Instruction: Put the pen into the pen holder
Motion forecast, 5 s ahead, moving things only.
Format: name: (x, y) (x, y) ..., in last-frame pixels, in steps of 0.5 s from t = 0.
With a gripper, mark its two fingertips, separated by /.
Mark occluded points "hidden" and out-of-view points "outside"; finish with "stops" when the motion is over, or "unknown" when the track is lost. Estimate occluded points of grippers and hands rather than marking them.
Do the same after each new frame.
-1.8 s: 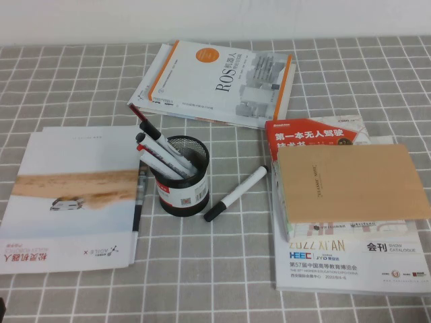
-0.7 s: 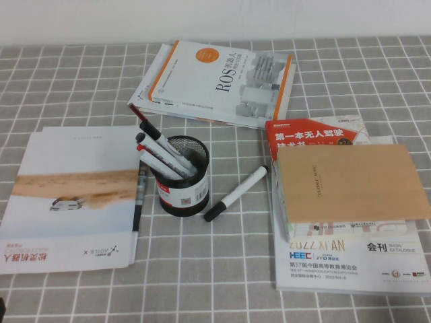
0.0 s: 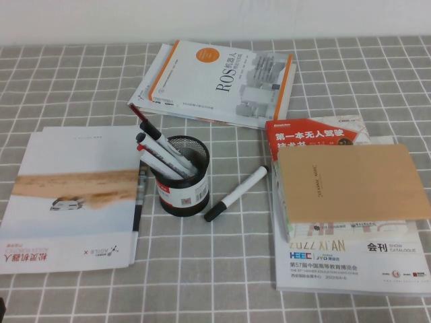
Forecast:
robot's right gripper: outside outside (387, 151)/(387, 151) (276, 184)/(276, 184) (263, 164)/(263, 164) (251, 148)/(253, 149) (239, 161)/(255, 172) (244, 177)/(259, 188) (244, 180)/(257, 191) (242, 182)/(252, 192) (245, 181)/(250, 186)

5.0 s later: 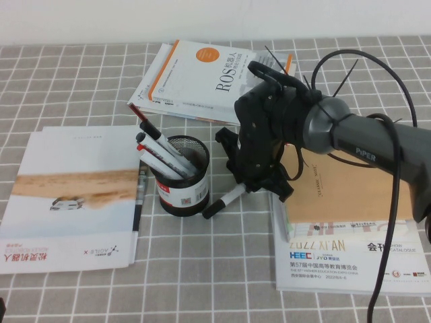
white marker pen with black cap: (236, 192) (224, 155) (213, 118) (201, 81) (197, 100) (187, 119) (179, 136) (174, 149) (171, 152) stops
robot's right gripper: (245, 181)/(250, 186) (255, 168)/(261, 172) (245, 123)/(252, 126) (195, 61)/(204, 62) (179, 97)/(186, 91) (183, 109)/(190, 104) (173, 121)/(179, 115) (170, 119)/(189, 103) (222, 65)/(222, 65) (344, 109)/(344, 109) outside

